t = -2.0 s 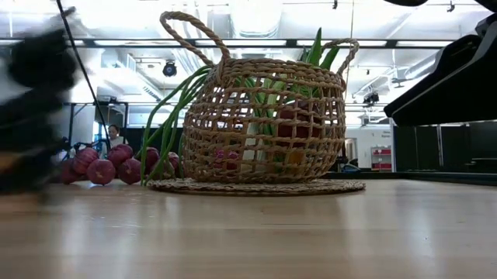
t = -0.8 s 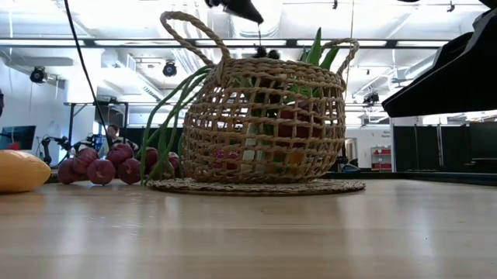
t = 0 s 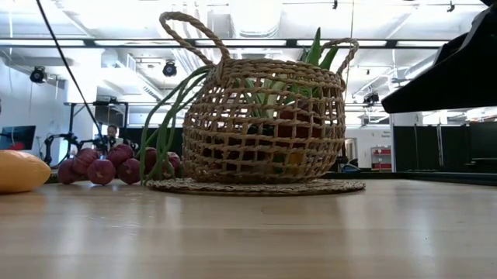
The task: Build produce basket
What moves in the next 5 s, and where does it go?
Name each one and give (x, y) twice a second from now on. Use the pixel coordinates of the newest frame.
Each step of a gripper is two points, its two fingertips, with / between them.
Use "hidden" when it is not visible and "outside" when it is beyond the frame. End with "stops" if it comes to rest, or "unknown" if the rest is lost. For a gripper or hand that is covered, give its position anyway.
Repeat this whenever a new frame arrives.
orange sweet potato: (12, 171) (12, 171) (12, 171) (10, 171) (4, 171) (7, 162) (17, 148) (133, 35) (248, 25) (249, 80) (246, 115)
robot's left gripper: outside (87, 24)/(82, 10) (44, 112)/(52, 114) (25, 135)/(49, 142) (6, 161)/(34, 179) (2, 169)/(25, 181) (18, 161)/(33, 166) (193, 13)/outside (247, 33)/(260, 24) (248, 66)/(262, 63) (227, 36)/(244, 30)
robot's right gripper: (366, 133)/(370, 124) (367, 136)/(371, 127) (367, 136)/(371, 127) (366, 135)/(371, 125) (366, 134)/(371, 125) (365, 133)/(371, 125) (369, 135)/(372, 124) (395, 131)/(388, 120) (389, 124)/(386, 116) stops

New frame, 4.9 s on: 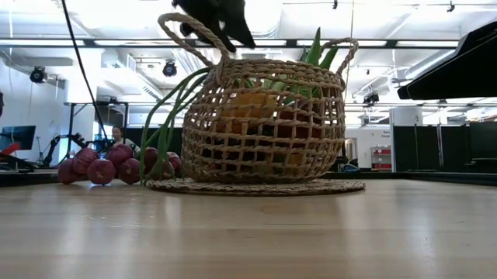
red onion bunch: (120, 165) (120, 165) (120, 165) (120, 165) (117, 166) (122, 166) (133, 148) (146, 95) (177, 27) hidden hidden
robot's left gripper: (231, 45)/(248, 42) (186, 14)/outside (87, 65)/(101, 61) (86, 118)/(103, 127) (93, 146)/(112, 155) (103, 164)/(117, 171) (115, 151)/(118, 153) (131, 80)/(134, 78) (145, 19)/(148, 14) outside outside
robot's right gripper: (389, 124)/(386, 117) (389, 125)/(386, 118) (389, 124)/(386, 118) (385, 124)/(384, 117) (385, 124)/(384, 117) (384, 125)/(383, 118) (383, 125)/(383, 118) (379, 125)/(380, 118) stops

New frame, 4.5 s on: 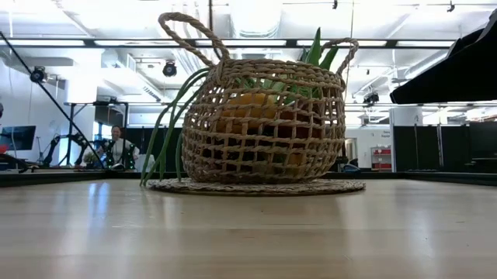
red onion bunch: hidden hidden hidden (278, 32) (288, 62) (285, 64) (283, 66) (283, 69) (281, 70) (283, 66) (283, 66)
robot's left gripper: outside outside outside (232, 40)/(235, 40) (239, 65)/(244, 66) (221, 33)/(228, 28) (242, 39)/(249, 36) (256, 78)/(260, 78) outside outside (146, 37)/(144, 30)
robot's right gripper: (376, 125)/(379, 118) (376, 125)/(379, 118) (376, 125)/(379, 119) (376, 125)/(379, 119) (377, 125)/(379, 119) (380, 95)/(378, 102) outside/(355, 8) (310, 45)/(333, 49) (292, 64)/(312, 58) outside/(337, 1) outside/(465, 76)

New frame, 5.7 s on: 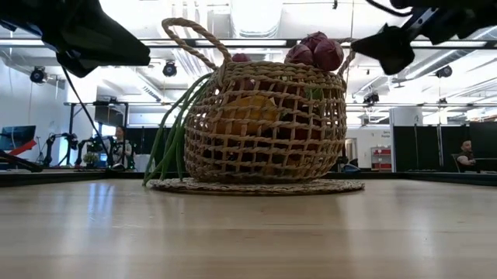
robot's left gripper: (148, 55)/(148, 49) (148, 61)/(148, 56) (155, 59)/(157, 53) (153, 64)/(153, 64) (122, 64)/(122, 64) (129, 70)/(129, 70) (124, 83)/(124, 83) (125, 95)/(125, 95) (125, 102)/(125, 102) stops
robot's right gripper: (381, 22)/(347, 59) (396, 30)/(370, 61) (404, 81)/(396, 86) (412, 68)/(412, 68) (414, 69)/(414, 69) (416, 72)/(416, 72) (404, 87)/(404, 87) (389, 107)/(389, 107) stops

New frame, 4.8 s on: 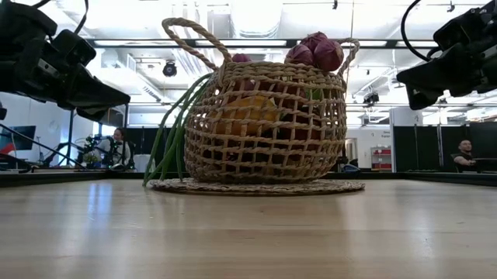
robot's left gripper: (125, 105)/(125, 105) (132, 90)/(132, 90) (125, 76)/(125, 76) (125, 79)/(125, 79) stops

